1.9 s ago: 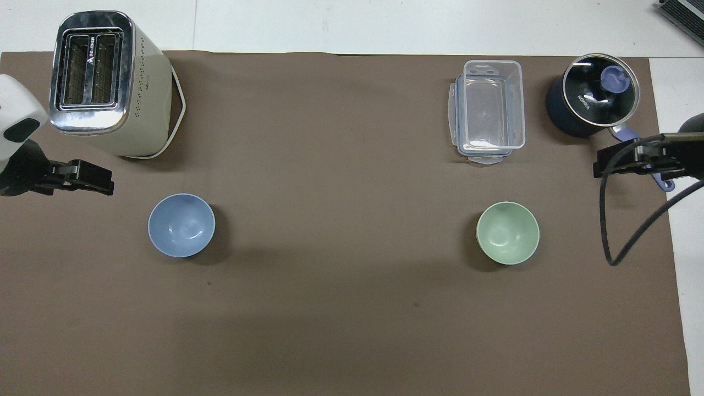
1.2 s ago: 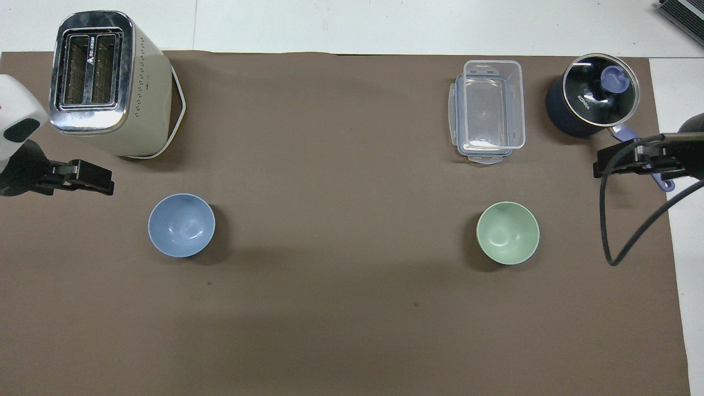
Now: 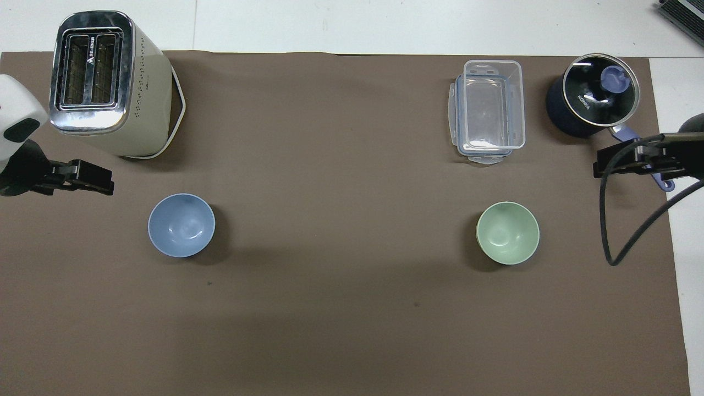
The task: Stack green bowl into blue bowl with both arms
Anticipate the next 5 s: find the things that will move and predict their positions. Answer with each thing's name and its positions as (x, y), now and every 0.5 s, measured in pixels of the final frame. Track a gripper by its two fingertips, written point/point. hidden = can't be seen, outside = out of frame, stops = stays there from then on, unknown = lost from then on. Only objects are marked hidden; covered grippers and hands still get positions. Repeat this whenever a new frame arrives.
blue bowl: (181, 225) (181, 225) (181, 225) (181, 225) (181, 225) (181, 225) (181, 225) (181, 225) (181, 225) (186, 225) (210, 226)
robot's left gripper: (106, 187)/(49, 188) (106, 187)/(49, 188) (106, 187)/(49, 188) (106, 187)/(49, 188) (106, 187)/(49, 188) (106, 187)/(49, 188) (106, 187)/(49, 188) (108, 200)/(57, 204) (165, 220)/(122, 221) (184, 238)/(148, 238) (170, 229)/(167, 229)

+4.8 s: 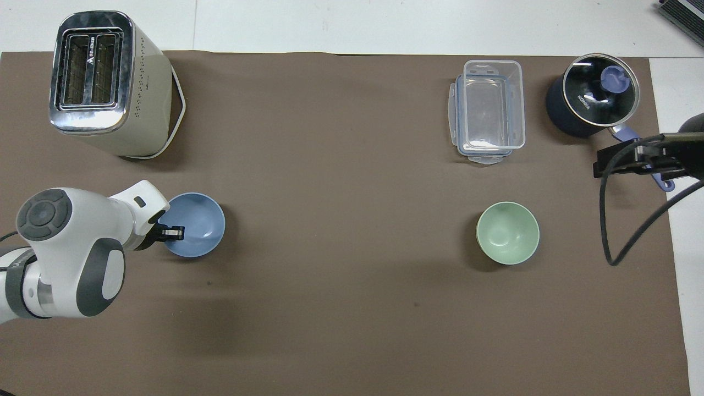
blue bowl: (192, 224) (239, 230) (287, 239) (325, 258) (333, 262) stops
robot's left gripper: (176, 235)/(162, 234) (186, 220)/(183, 220) (259, 237)/(256, 237) (309, 264)/(307, 264) (312, 249)/(279, 248) (241, 199)/(199, 203) (157, 178)/(111, 180) (113, 180)/(57, 178) (108, 182)/(50, 181) (95, 188)/(35, 187) (95, 188)/(35, 187)
robot's right gripper: (662, 172)/(598, 170) (662, 172)/(598, 170) (662, 172)/(598, 170) (662, 172)/(598, 170) (662, 172)/(598, 170) (663, 172)/(599, 170) (651, 176)/(590, 173) (599, 198)/(549, 196) (554, 226)/(513, 224) (538, 228)/(511, 227) (526, 227)/(522, 226)

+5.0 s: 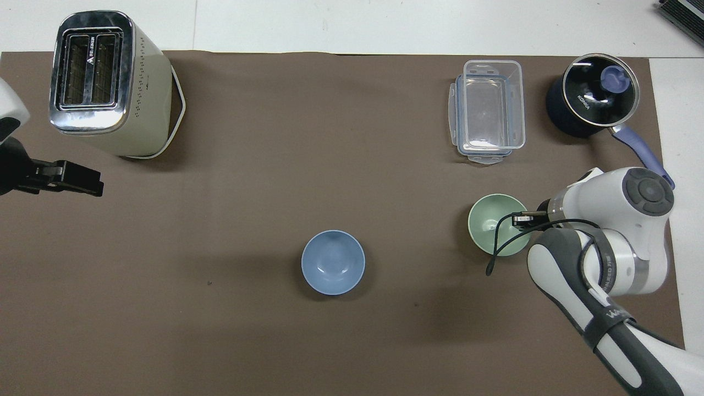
green bowl: (499, 224) (497, 224) (444, 232) (374, 249) (338, 257) (334, 256) (333, 259) stops
robot's right gripper: (526, 227)/(522, 226) (525, 226)/(523, 226) (474, 230)/(471, 230) (393, 249)/(390, 249) (369, 252)/(367, 253) (366, 250)/(363, 250) (370, 244)/(349, 248) (418, 226)/(375, 229) (544, 185)/(492, 179) (622, 187)/(558, 179) (635, 178)/(569, 171)

